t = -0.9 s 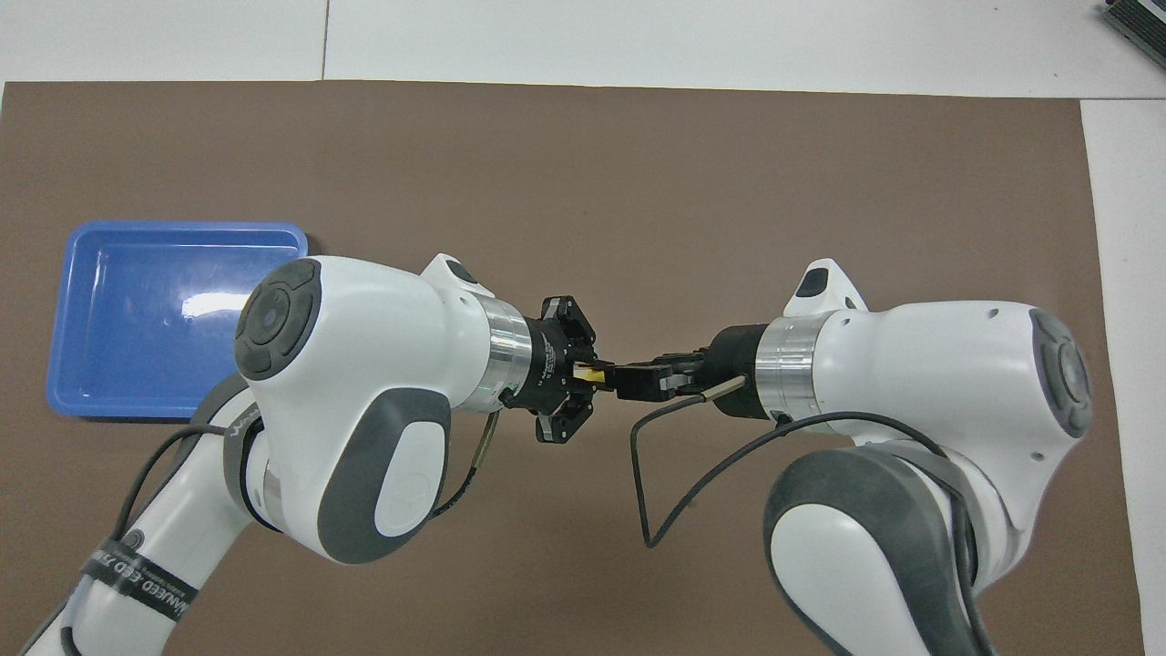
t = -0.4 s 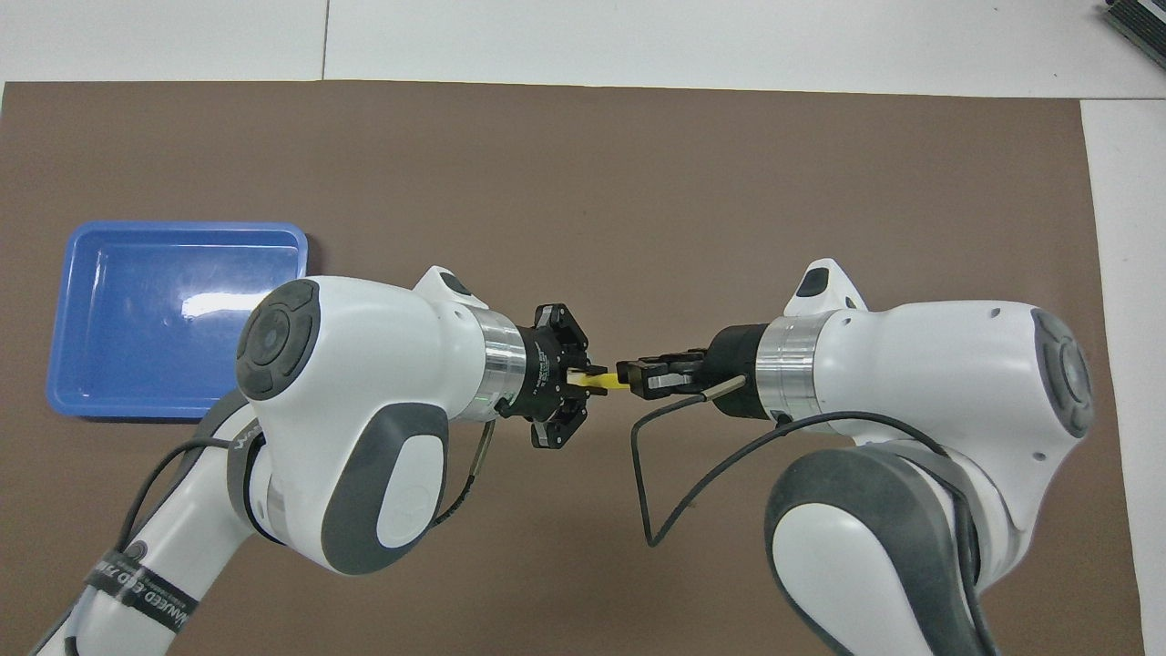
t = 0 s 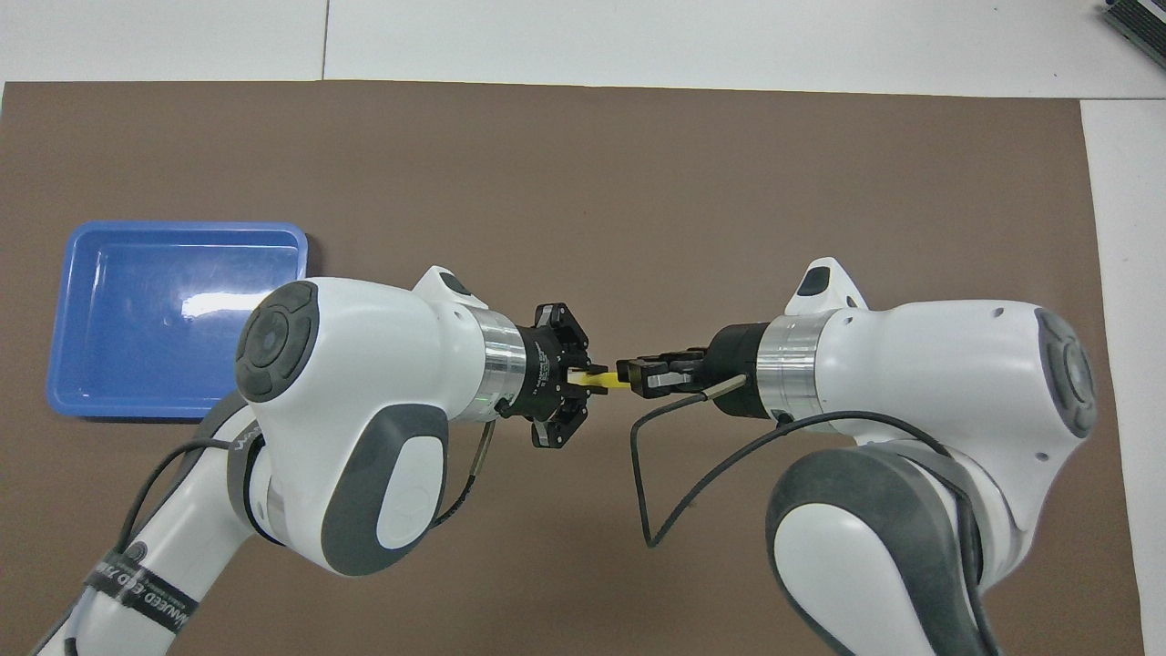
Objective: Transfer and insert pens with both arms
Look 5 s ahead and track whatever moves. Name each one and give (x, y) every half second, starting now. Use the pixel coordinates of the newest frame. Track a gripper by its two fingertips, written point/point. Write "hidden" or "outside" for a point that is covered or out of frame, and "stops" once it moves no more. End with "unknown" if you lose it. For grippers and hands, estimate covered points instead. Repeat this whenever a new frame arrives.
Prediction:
yellow pen: (603, 381) (605, 381) (663, 384) (700, 384) (857, 372) (935, 368) (946, 370) (941, 369) (934, 368) (915, 370) (905, 358)
robot's left gripper: (600, 369)/(599, 384) (602, 369)/(602, 386) (552, 298)/(558, 382) (319, 192)/(354, 270) (101, 158)/(161, 227) (80, 166)/(115, 253) (112, 235)/(87, 312) (138, 296)/(65, 335) (114, 322)/(25, 339) (123, 319)/(33, 333) (130, 319)/(40, 331)
robot's right gripper: (639, 367)/(623, 370) (642, 370)/(626, 374) (687, 374)/(671, 379) (783, 369)/(767, 374) (902, 360)/(883, 366) (979, 358)/(960, 364) (983, 358)/(964, 364) (971, 360)/(953, 365) (961, 357)/(944, 362) (987, 350)/(928, 362) (1015, 335)/(937, 352)

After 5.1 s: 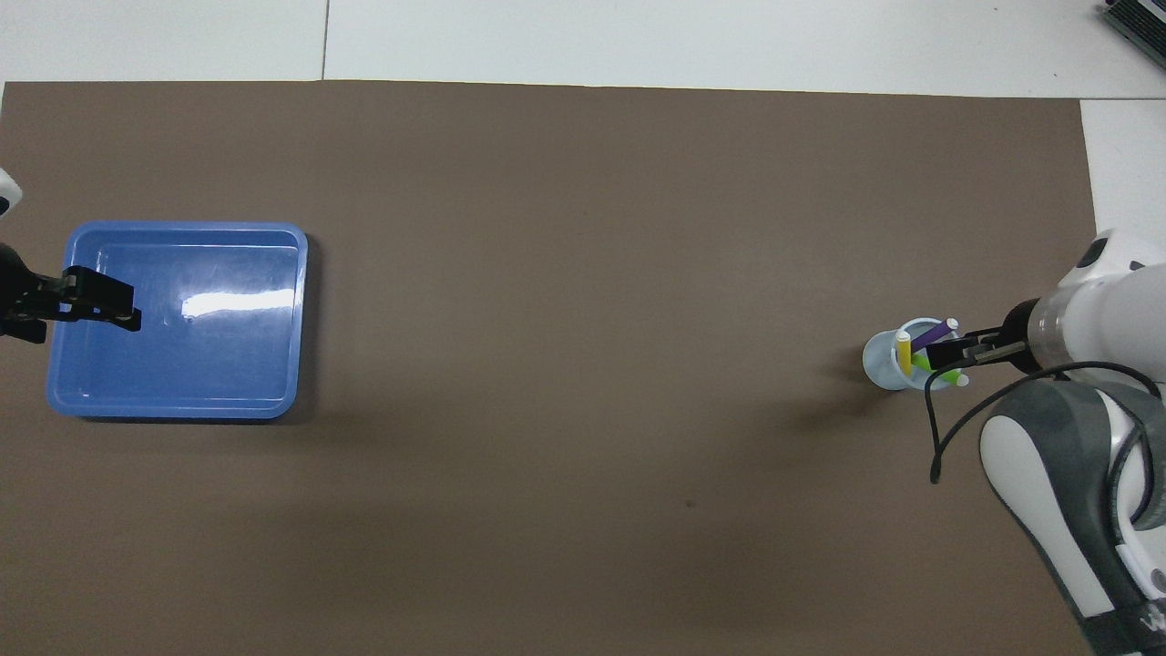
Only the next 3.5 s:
robot's left gripper: (127, 318)/(36, 330) (123, 309)/(29, 320) (140, 300)/(44, 307) stops
robot's right gripper: (1021, 332)/(942, 349) (1054, 299)/(970, 315) (1095, 263)/(1005, 279) (1121, 260)/(1026, 275) (1107, 269)/(1014, 279) (1090, 283)/(998, 284) (1109, 279)/(1014, 280) (1107, 279)/(1012, 280)

